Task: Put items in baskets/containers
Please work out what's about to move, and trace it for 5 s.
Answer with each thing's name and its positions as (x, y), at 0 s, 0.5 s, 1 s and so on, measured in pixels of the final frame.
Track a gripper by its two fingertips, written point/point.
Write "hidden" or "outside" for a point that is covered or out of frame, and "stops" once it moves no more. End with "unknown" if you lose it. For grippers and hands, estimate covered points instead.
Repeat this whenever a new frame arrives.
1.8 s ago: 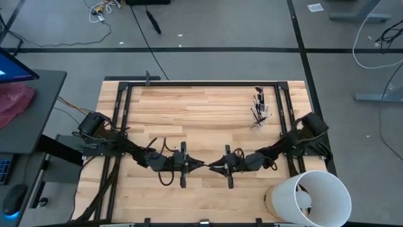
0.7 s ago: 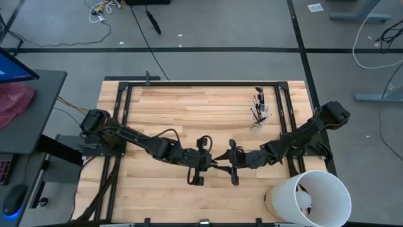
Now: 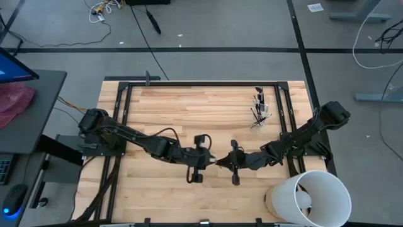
black makeup brush: (217, 163) (237, 133) (254, 110) (260, 103) stops
robot's left gripper: (216, 158)/(215, 162) (204, 157)/(205, 165) (203, 160)/(205, 167) (203, 160)/(205, 167) (204, 159)/(205, 167) (204, 158)/(205, 166) (204, 158)/(205, 166) (203, 158)/(205, 166) (203, 157)/(205, 164) (187, 174)/(189, 180) (170, 155)/(175, 158)
robot's right gripper: (215, 164)/(215, 164) (234, 139)/(234, 139) (259, 97)/(259, 97) (268, 89)/(268, 89) (270, 90)/(270, 90) (266, 94)/(267, 94) (263, 95)/(268, 94) (258, 92)/(263, 90) (236, 117)/(237, 114) (222, 153)/(222, 151) (218, 158)/(218, 156)

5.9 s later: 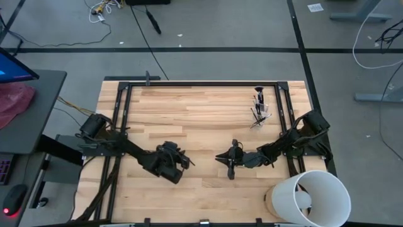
thin silver-tipped makeup brush: (187, 158) (185, 160) (183, 161) hidden hidden hidden hidden (179, 158) (179, 157) (179, 155) (187, 157)
robot's left gripper: (181, 149)/(185, 151) (177, 149)/(181, 150) (175, 148)/(184, 151) (176, 150)/(180, 152) (180, 149)/(180, 150) (184, 153)/(184, 154) (191, 153)/(191, 153) (179, 151)/(184, 159) (178, 155)/(180, 158) (176, 155)/(176, 156) (184, 159)/(184, 159)
robot's right gripper: (215, 159)/(216, 157) (216, 159)/(216, 157) (216, 159)/(216, 157) (216, 159)/(216, 157) (216, 159)/(216, 157) (216, 161)/(216, 158) (216, 162)/(216, 160) (215, 161)/(216, 159) (215, 160)/(215, 157) (214, 159)/(215, 157) (213, 167)/(213, 165)

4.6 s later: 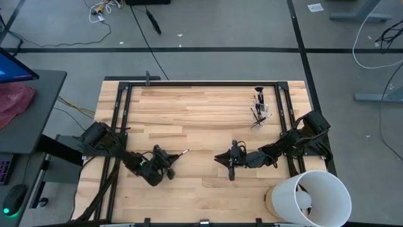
thin silver-tipped makeup brush: (179, 155) (189, 157) (200, 159) (202, 160) (210, 155) (231, 143) (251, 131) (259, 123) (258, 117) (259, 115) (259, 112)
robot's left gripper: (176, 157)/(177, 157) (186, 158)/(186, 158) (200, 161)/(200, 162) (202, 159)/(202, 160) (202, 160)/(202, 160) (202, 156)/(203, 161) (199, 154)/(202, 162) stops
robot's right gripper: (214, 160)/(215, 157) (211, 166)/(211, 164) (207, 160)/(208, 155) (209, 160)/(209, 153) (205, 162)/(205, 159) (208, 157)/(208, 157) (247, 134)/(247, 133) (265, 114)/(266, 114) (259, 115)/(260, 115) (260, 117)/(262, 115) (262, 117)/(267, 113)

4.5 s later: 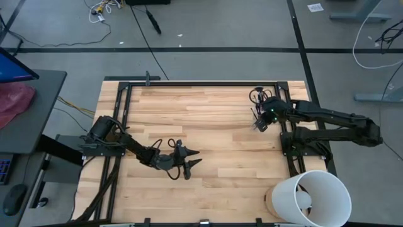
robot's left gripper: (200, 152)/(202, 159) (200, 152)/(202, 159) (200, 155)/(201, 162) (173, 141)/(173, 141) (166, 132)/(166, 132) (160, 123)/(160, 123) (155, 122)/(155, 122) stops
robot's right gripper: (260, 117)/(262, 115) (262, 117)/(267, 113) (240, 141)/(241, 137) (239, 144)/(239, 143) (244, 134)/(244, 134) (247, 136)/(246, 136) (248, 136)/(248, 136) (255, 131)/(255, 131) (252, 126)/(252, 126) stops

